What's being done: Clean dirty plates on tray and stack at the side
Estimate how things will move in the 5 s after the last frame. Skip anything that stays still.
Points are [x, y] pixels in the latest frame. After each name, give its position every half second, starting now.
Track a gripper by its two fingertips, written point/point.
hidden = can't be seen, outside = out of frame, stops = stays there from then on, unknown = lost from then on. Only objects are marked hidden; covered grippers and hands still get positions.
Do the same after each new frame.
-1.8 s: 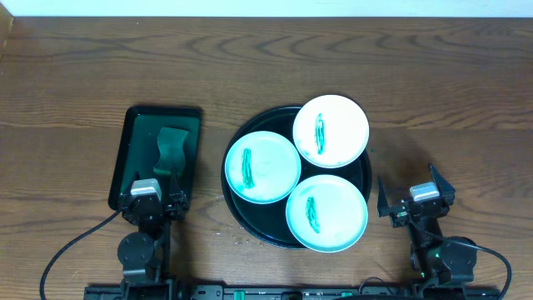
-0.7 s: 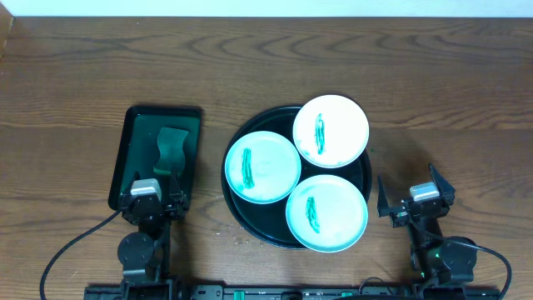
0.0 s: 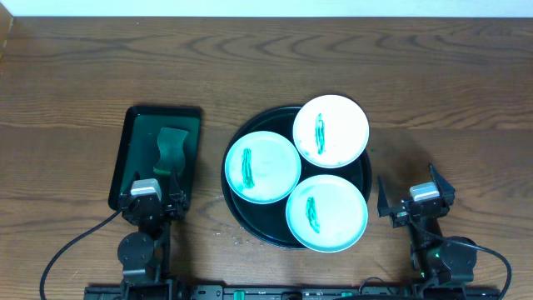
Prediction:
robot's left gripper: [139, 174]/[172, 169] [139, 174]/[172, 169] [139, 174]/[172, 169] [134, 168]/[168, 162] [149, 144]/[182, 142] [155, 112]/[187, 106] [159, 127]/[199, 116] [136, 136]/[175, 125] [136, 139]/[175, 128] [139, 142]/[177, 131] [152, 157]/[183, 150]
robot's right gripper: [379, 176]/[426, 165] [379, 176]/[426, 165] [380, 175]/[427, 164] [384, 170]/[433, 159] [383, 128]/[433, 112] [338, 105]/[371, 93] [327, 123]/[353, 123] [300, 159]/[314, 159] [296, 162]/[303, 162] [297, 168]/[297, 168] [296, 167]/[296, 167]

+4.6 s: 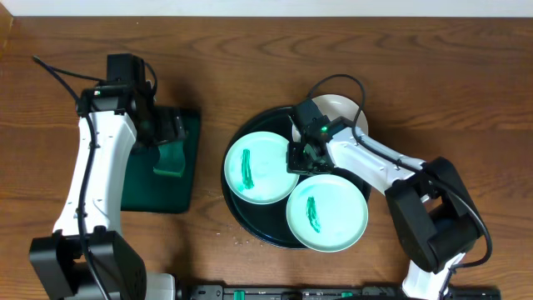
green sponge: [171, 152] [171, 152] [171, 153] [170, 155] [169, 157] [194, 149] [232, 163] [253, 169] [255, 172] [244, 176] [258, 175]
robot's left gripper: [139, 143]/[177, 133] [155, 156]/[183, 150] [162, 147]/[181, 143] [172, 152]/[174, 152] [171, 156]/[173, 156] [187, 137]/[189, 136] [233, 156]/[235, 156] [253, 164]/[255, 164] [257, 166]/[259, 166] [245, 171]/[247, 171] [258, 162]/[259, 162]

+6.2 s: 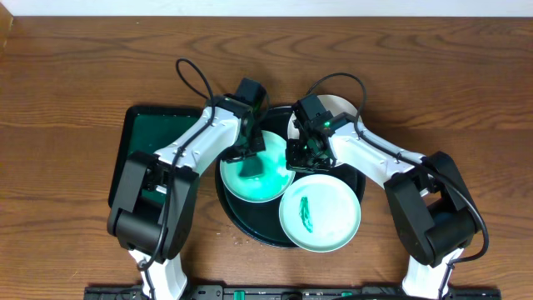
green sponge: [251, 163] [252, 173] [250, 171] [248, 170] [242, 170] [246, 167] [259, 168] [225, 154] [190, 139] [176, 134] [175, 134]
mint green plate: [257, 166] [257, 167] [256, 167] [256, 166] [256, 167] [257, 164] [257, 164] [255, 160] [252, 155] [253, 151] [258, 147]
robot's left gripper: [243, 155]/[245, 155] [257, 165]/[259, 165] [232, 157]/[234, 156] [250, 160]/[252, 160] [237, 163]/[238, 163] [246, 157]/[248, 157] [261, 160]/[263, 159] [230, 145]/[232, 144] [173, 122]/[175, 120] [168, 122]/[170, 121] [168, 122]/[170, 121]
robot's right gripper: [293, 166]/[293, 166] [292, 166]/[292, 166] [292, 165]/[292, 165] [292, 166]/[292, 166] [291, 166]/[291, 166] [292, 167]/[292, 167] [292, 167]/[292, 167] [292, 166]/[292, 166] [292, 155]/[292, 155] [285, 139]/[285, 139] [290, 135]/[290, 135]

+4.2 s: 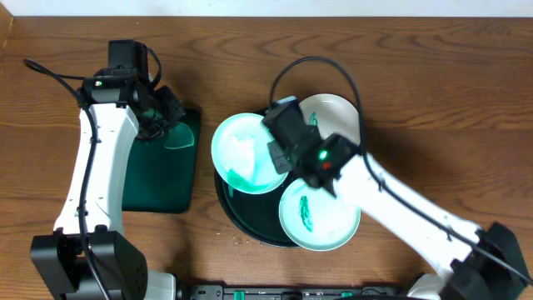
green sponge: [177, 133] [176, 134] [174, 134] [174, 135] [177, 138] [183, 140] [212, 155] [232, 175] [258, 189] [250, 183] [234, 172]
mint green plate: [251, 153] [255, 150] [260, 146] [270, 142] [276, 145] [258, 176] stops
robot's left gripper: [171, 122]/[172, 121] [168, 122]/[170, 121] [168, 123]/[170, 122] [167, 125]/[169, 124] [167, 126]/[169, 125] [178, 129]/[180, 128] [207, 137]/[209, 136] [232, 166]/[233, 165] [256, 183]/[258, 182] [251, 174]/[253, 173] [225, 159]/[226, 159]
robot's right gripper: [287, 142]/[287, 142] [291, 134]/[291, 134] [287, 142]/[287, 142] [298, 106]/[298, 106] [293, 125]/[293, 125] [290, 160]/[290, 160] [289, 166]/[289, 166] stops

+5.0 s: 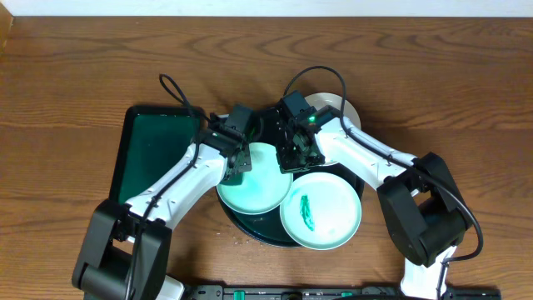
green sponge: [234, 172] [197, 150] [174, 138] [173, 139] [173, 139] [173, 139] [173, 139] [173, 139] [173, 139] [173, 139] [181, 140]
mint green plate: [255, 178] [261, 159] [260, 135] [261, 125] [290, 120] [358, 113] [408, 137] [403, 146] stops
mint green plate: [321, 211] [321, 211] [321, 211] [321, 211] [321, 211] [321, 211] [321, 211] [321, 211] [317, 209] [298, 200] [274, 191]
robot's left gripper: [225, 159]/[226, 159] [201, 121]/[203, 120] [165, 127]/[166, 126] [166, 128]/[167, 127] stops
robot's right gripper: [289, 167]/[289, 167] [296, 154]/[296, 154] [285, 119]/[285, 119] [278, 113]/[278, 113] [296, 121]/[296, 121] [427, 107]/[427, 107] [442, 157]/[442, 158] [409, 147]/[420, 154] [355, 193]/[366, 194] [346, 205]/[346, 205] [306, 183]/[306, 183]

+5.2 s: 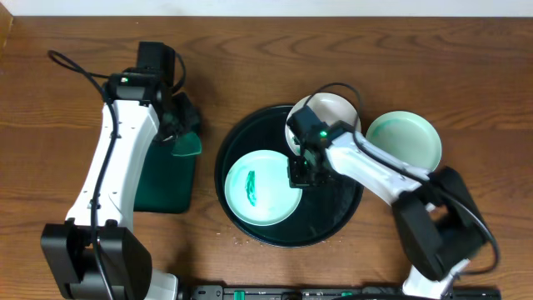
green sponge: [186, 141] [218, 172] [241, 186] [240, 186] [240, 186] [242, 185] [244, 184] [247, 182] [249, 188] [251, 194] [253, 198]
robot's left gripper: [179, 129]/[181, 128] [217, 162]/[219, 161] [237, 185]/[239, 185] [251, 185]/[253, 185] [245, 177]/[247, 177] [253, 176]/[254, 175] [253, 185]/[254, 185] [240, 173]/[242, 172] [259, 179]/[261, 178] [232, 170]/[234, 170] [258, 191]/[260, 191]

